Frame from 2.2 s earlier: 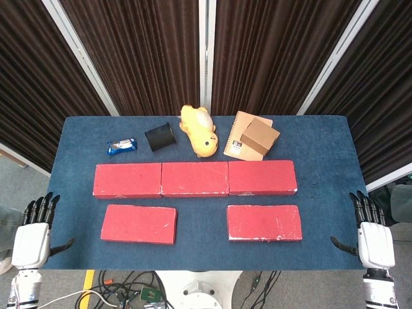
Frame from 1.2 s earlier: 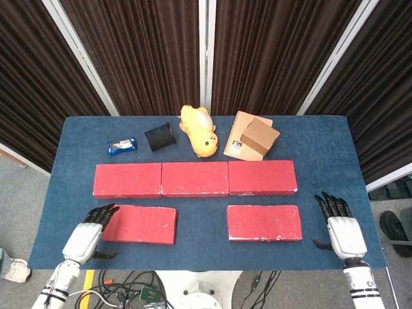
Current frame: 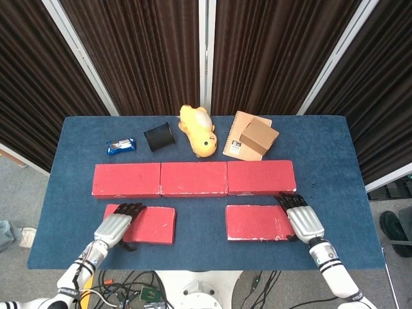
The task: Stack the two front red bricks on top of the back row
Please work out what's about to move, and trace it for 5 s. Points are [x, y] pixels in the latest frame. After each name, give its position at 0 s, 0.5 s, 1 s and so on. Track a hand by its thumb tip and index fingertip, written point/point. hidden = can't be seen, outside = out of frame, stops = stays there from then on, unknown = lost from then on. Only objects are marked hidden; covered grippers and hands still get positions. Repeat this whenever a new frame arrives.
red brick: [138, 224] [138, 224] [138, 224] [138, 224] [138, 224] [137, 223] [123, 209] [132, 185] [148, 169] [156, 168] [155, 169]
red brick with white scuffs: [264, 223] [264, 223] [264, 223] [264, 223] [263, 222] [262, 220] [267, 202] [259, 181] [249, 168] [240, 168] [233, 171]
left robot hand: [136, 249]/[146, 207] [135, 248]/[146, 205] [136, 246]/[148, 203] [138, 245]/[149, 203] [138, 244]/[149, 203] [137, 243]/[147, 201] [124, 230]/[132, 184] [132, 205]/[139, 161] [147, 187]/[156, 147] [156, 186]/[166, 147] [156, 186]/[165, 148]
right robot hand: [286, 236]/[274, 196] [288, 240]/[276, 198] [282, 242]/[269, 201] [277, 241]/[264, 202] [275, 241]/[262, 201] [277, 239]/[264, 198] [284, 222]/[269, 179] [276, 201]/[261, 158] [266, 187]/[251, 146] [256, 186]/[241, 147] [250, 187]/[233, 149]

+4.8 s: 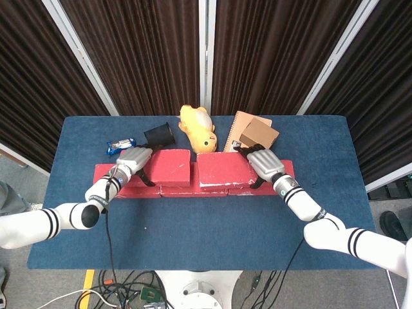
red brick: [154, 168] [156, 171] [161, 173] stops
left robot hand: [154, 185]/[164, 146] [158, 188]/[166, 150] [162, 189]/[170, 152] stops

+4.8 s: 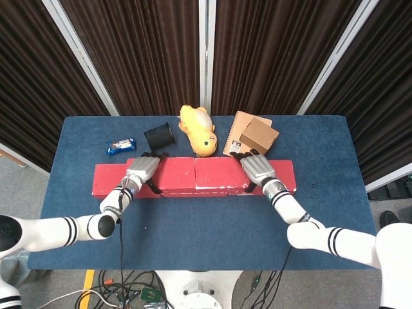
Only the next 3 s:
left robot hand: [162, 192]/[169, 154] [163, 192]/[170, 154] [165, 193]/[173, 156] [165, 191]/[173, 155] [165, 190]/[172, 152] [162, 188]/[170, 148] [121, 194]/[118, 149]
right robot hand: [245, 191]/[230, 153] [245, 191]/[230, 154] [244, 192]/[229, 155] [245, 192]/[229, 156] [246, 191]/[229, 154] [253, 189]/[238, 149] [290, 203]/[288, 158]

